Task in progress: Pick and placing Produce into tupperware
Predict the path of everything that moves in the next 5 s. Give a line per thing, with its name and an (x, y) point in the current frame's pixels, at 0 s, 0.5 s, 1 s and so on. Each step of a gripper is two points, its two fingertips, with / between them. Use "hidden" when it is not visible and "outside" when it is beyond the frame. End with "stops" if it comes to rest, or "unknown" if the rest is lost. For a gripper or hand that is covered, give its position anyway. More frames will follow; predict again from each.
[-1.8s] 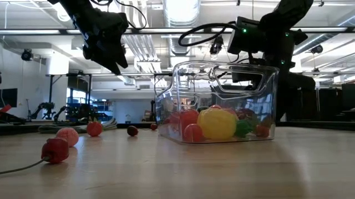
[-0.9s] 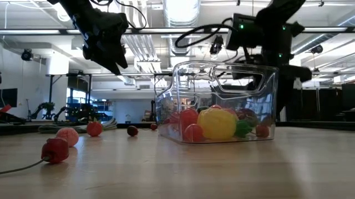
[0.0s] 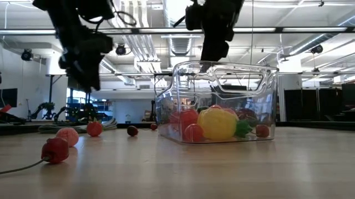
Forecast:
small red strawberry: (94, 128) (94, 128) (94, 128) (96, 128) (98, 128) (115, 117) (159, 69) (172, 65) hidden hidden hidden
robot's left gripper: (91, 91)/(98, 89) (71, 114)/(89, 110) (72, 133)/(91, 133) (84, 130)/(97, 130) (88, 135)/(98, 135) (113, 121)/(120, 121) (159, 73)/(165, 71) (175, 70)/(180, 65) (176, 76)/(187, 66) (170, 78)/(180, 68) (172, 75)/(181, 61)
robot's right gripper: (204, 63)/(205, 71) (208, 71)/(214, 73) (208, 71)/(214, 73) (208, 73)/(213, 75) (206, 73)/(212, 75) (205, 73)/(212, 75) (228, 79)/(236, 78) (234, 78)/(242, 77) (251, 63)/(256, 64) outside outside

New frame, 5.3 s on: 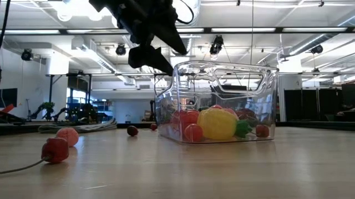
large strawberry with green leaves: hidden hidden hidden hidden (282, 31) (252, 106) (248, 123) stops
pink lychee: (67, 137) (67, 137) (67, 137) (67, 137) (67, 137) (67, 137) (67, 137) (67, 137) (67, 137) (68, 138) (102, 111)
robot's left gripper: (173, 73)/(183, 56) (178, 69)/(190, 49) (178, 69)/(189, 50) (156, 80)/(165, 64) (131, 75)/(139, 59) (87, 65)/(100, 53) (36, 87)/(49, 79) (32, 120)/(49, 119) (55, 128)/(76, 128) (61, 140)/(77, 141) (60, 144)/(69, 145)
robot's right gripper: outside outside outside outside (281, 24)/(282, 37) (237, 51)/(239, 68) (255, 41)/(260, 55) (272, 52)/(279, 62) stops

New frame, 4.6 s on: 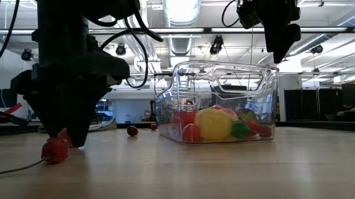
pink lychee: (68, 138) (110, 104) (152, 71) (195, 55) (238, 109) (256, 130) stops
robot's left gripper: (59, 143)/(75, 145) (62, 144)/(69, 145) (141, 77)/(146, 74) (187, 57)/(194, 48) (144, 63)/(152, 43) (84, 67)/(81, 49) (61, 76)/(55, 60) (61, 80)/(49, 66) stops
robot's right gripper: (271, 53)/(277, 63) (272, 54)/(278, 64) (266, 42)/(274, 52) (283, 42)/(292, 51) (306, 59)/(311, 66) outside outside outside outside outside outside

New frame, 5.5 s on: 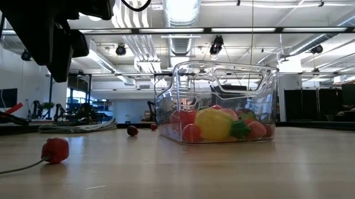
orange toy pumpkin: hidden hidden hidden hidden (250, 14) (203, 85) (188, 117) (186, 121) stops
red cherry with long stem: (55, 150) (55, 150) (55, 150) (55, 150) (55, 150) (55, 150) (55, 150) (56, 150) (62, 152) (63, 152) (85, 135)
yellow bell pepper: (217, 124) (217, 124) (217, 124) (217, 124) (217, 124) (218, 124) (223, 124) stops
robot's left gripper: (61, 80)/(46, 65) (60, 80)/(46, 65) (60, 80)/(46, 65) (61, 80)/(46, 65) (65, 80)/(53, 67) (76, 77)/(69, 61) (74, 115)/(80, 98) (37, 147)/(44, 139) (49, 167)/(56, 163) (53, 165)/(60, 162) (54, 162)/(56, 162)
robot's right gripper: outside outside outside outside (236, 12)/(248, 30) (211, 27)/(227, 47) (251, 31)/(265, 51) (267, 34)/(280, 51) (266, 36)/(279, 52) stops

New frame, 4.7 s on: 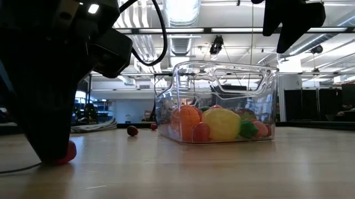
red cherry with long stem: (62, 152) (100, 123) (154, 32) (181, 85) (189, 108) stops
robot's left gripper: (51, 166)/(56, 164) (80, 146)/(83, 146) (155, 25)/(159, 20) (179, 43)/(186, 33) (130, 66)/(144, 59) (121, 101)/(130, 100) (121, 117)/(132, 117) (131, 120)/(136, 120) (128, 134)/(129, 136) (123, 135)/(124, 137) (126, 133)/(127, 135)
robot's right gripper: (267, 38)/(279, 53) (267, 38)/(279, 53) (273, 36)/(286, 50) (285, 30)/(300, 39) (287, 16)/(300, 27) (277, 37)/(293, 42) (274, 39)/(292, 43) (273, 38)/(291, 43) (272, 38)/(290, 43) (271, 38)/(289, 43) (272, 42)/(291, 46)

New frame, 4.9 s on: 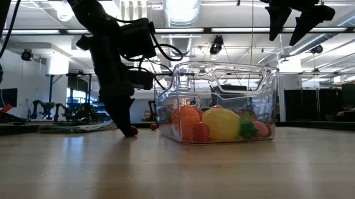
dark red cherry: (132, 131) (135, 130) (136, 130) (135, 130) (134, 130) (134, 128) (135, 125) (140, 108) (164, 40) hidden hidden
robot's left gripper: (126, 135)/(126, 136) (131, 129)/(132, 132) (134, 128)/(136, 130) (139, 128)/(140, 130) (134, 133)/(134, 134) (138, 129)/(139, 129) (135, 129)/(135, 130) (136, 119)/(136, 119) (167, 42)/(168, 41) (186, 61)/(191, 55) (147, 75)/(156, 69)
robot's right gripper: (272, 42)/(291, 46) (272, 42)/(291, 46) (273, 46)/(291, 49) (278, 55)/(296, 57) (278, 56)/(296, 57) (278, 56)/(295, 57) (278, 56)/(294, 57) (278, 56)/(294, 57) (278, 55)/(293, 56) (278, 55)/(294, 56) (264, 53)/(282, 58)

